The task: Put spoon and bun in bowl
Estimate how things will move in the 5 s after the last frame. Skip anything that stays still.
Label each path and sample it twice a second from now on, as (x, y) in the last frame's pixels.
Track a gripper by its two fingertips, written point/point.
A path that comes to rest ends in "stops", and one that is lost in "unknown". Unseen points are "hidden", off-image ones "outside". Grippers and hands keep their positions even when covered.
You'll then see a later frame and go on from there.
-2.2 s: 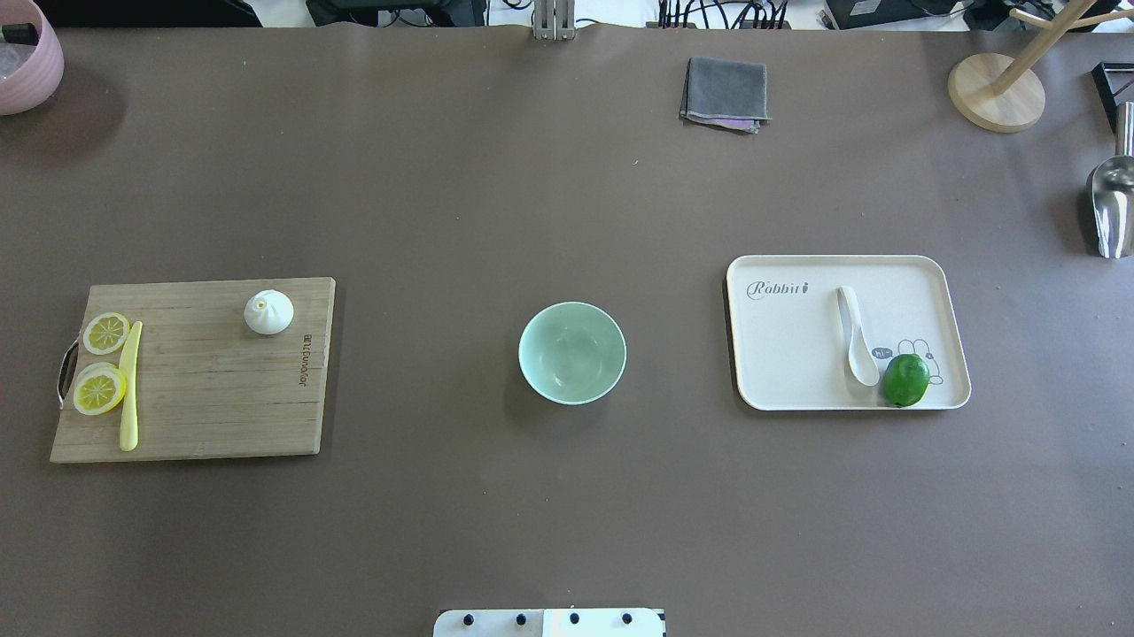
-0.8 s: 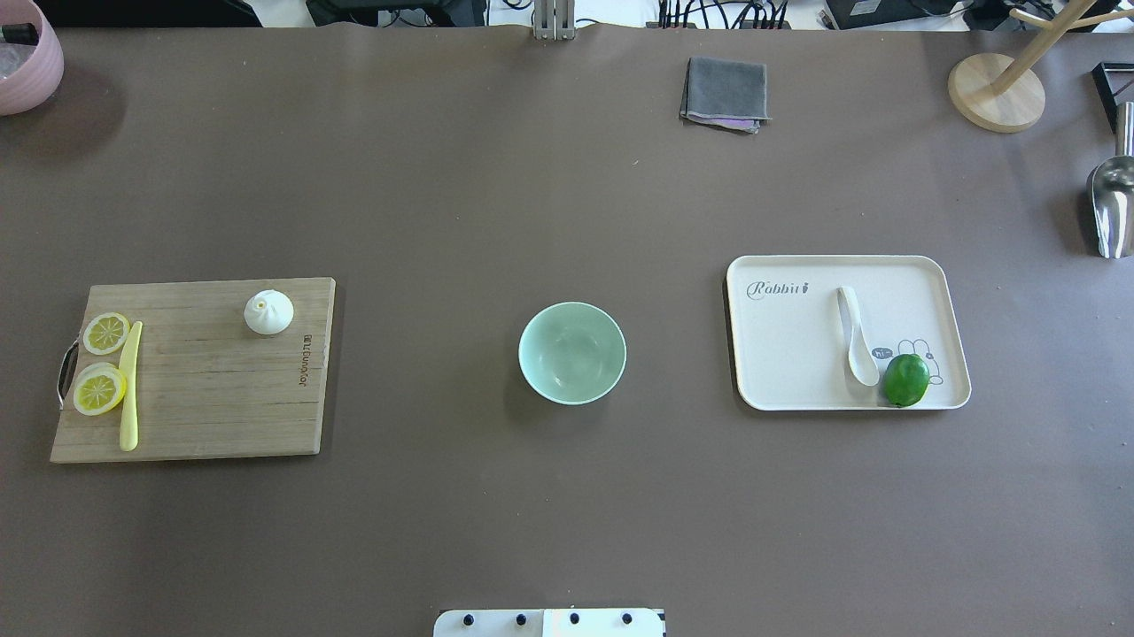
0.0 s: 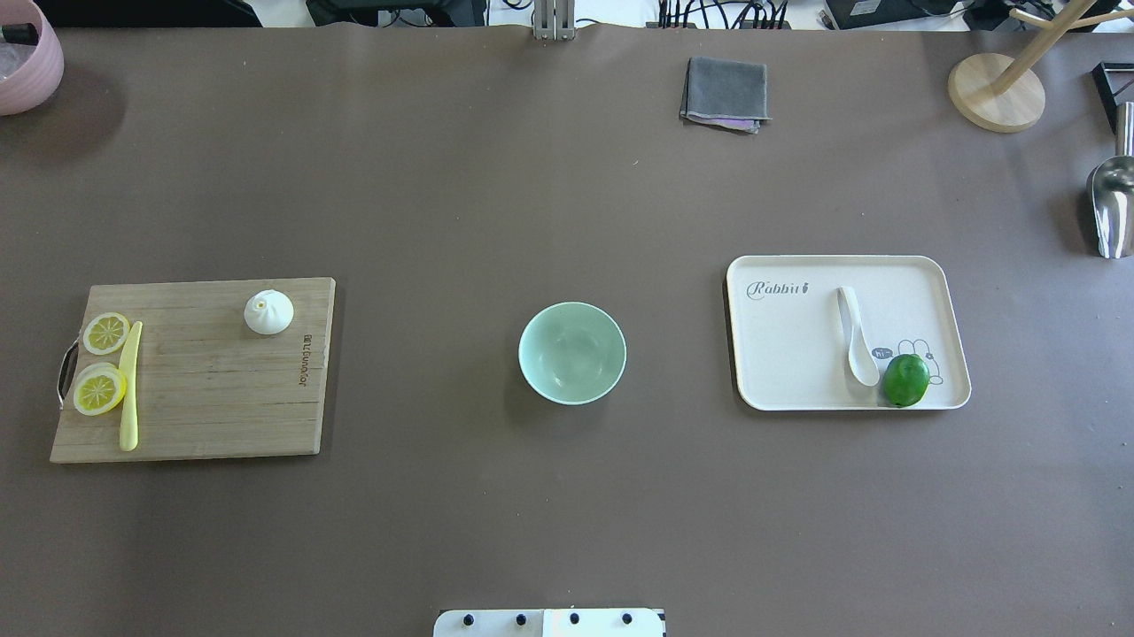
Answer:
white bun: (268, 311) (268, 311) (268, 311) (268, 311) (268, 311) (268, 311) (268, 311) (274, 310) (293, 294) (353, 261) (434, 268)
robot's left gripper: outside outside outside (80, 253)/(144, 258) (189, 282)/(253, 291) (244, 305)/(307, 315) (242, 311)/(303, 322) (254, 311)/(301, 320) (281, 307)/(294, 309) (349, 264)/(362, 266) (436, 267)/(446, 268)
robot's right gripper: outside outside outside outside outside outside outside (1121, 227)/outside (1114, 218)/outside (1038, 197)/(1106, 209) (898, 223)/(965, 232)

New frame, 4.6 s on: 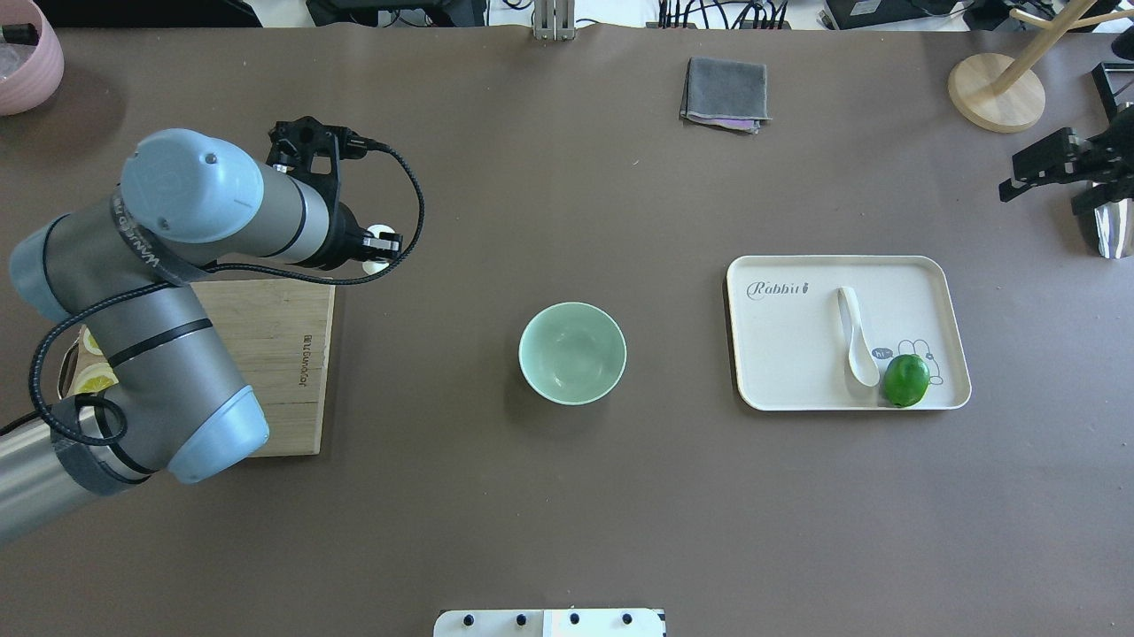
white bun: (377, 250) (455, 275) (499, 301) (535, 326) (552, 345) (568, 365) (573, 367) (570, 364) (564, 361) stops
robot's left gripper: (376, 255)/(388, 256) (454, 277)/(464, 277) (501, 296)/(512, 297) (543, 334)/(554, 335) (565, 354)/(576, 355) (564, 351)/(595, 354) (541, 333)/(610, 340) (531, 314)/(600, 320) (526, 308)/(595, 313) (525, 305)/(594, 311) (520, 296)/(589, 301)
robot's right gripper: (1001, 197)/(1069, 209) (865, 240)/(931, 248) (822, 286)/(886, 290) (817, 292)/(881, 296) (821, 292)/(884, 297) (823, 287)/(886, 292) (815, 286)/(877, 290) (815, 298)/(871, 301) (821, 306)/(873, 309) (829, 313)/(864, 315) (832, 309)/(844, 309)

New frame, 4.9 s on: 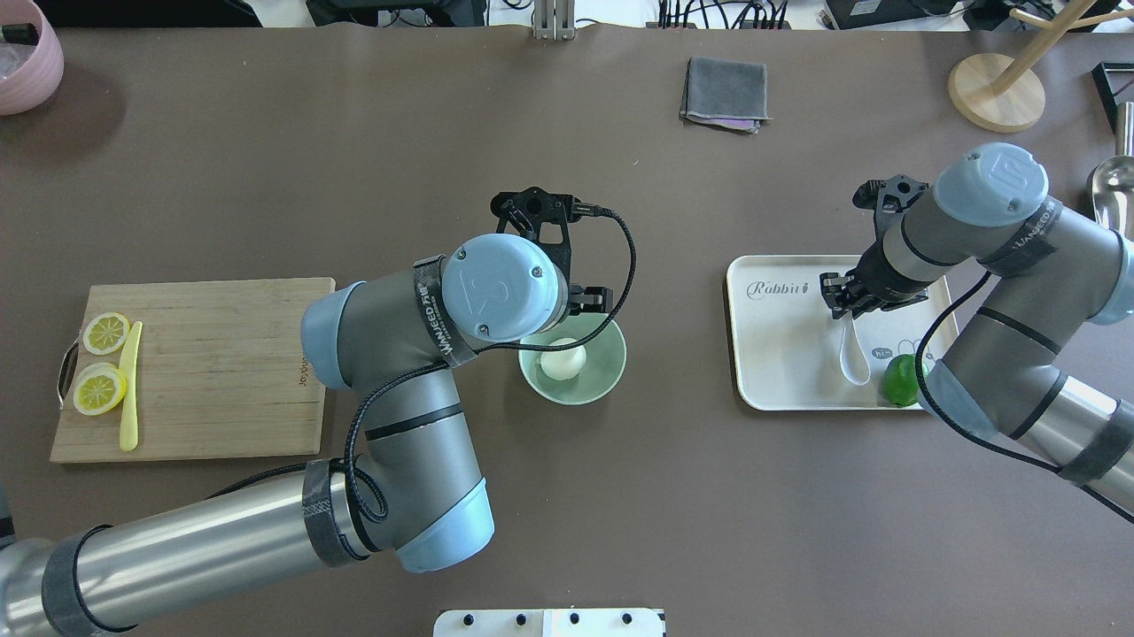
white ceramic spoon: (852, 340) (844, 319) (755, 323) (654, 331) (589, 336) stops
robot's left gripper: (521, 298)/(590, 302) (477, 260)/(545, 272) (295, 159)/(360, 185) (147, 82)/(215, 114) (112, 61)/(182, 93) (104, 67)/(173, 100) (48, 75)/(120, 105) outside outside outside outside
robot's right gripper: (834, 312)/(846, 313) (802, 264)/(814, 265) (700, 242)/(713, 243) (601, 281)/(614, 282) (571, 306)/(590, 307) (586, 262)/(654, 265) (803, 204)/(872, 199) (1049, 202)/(1127, 183) outside outside outside

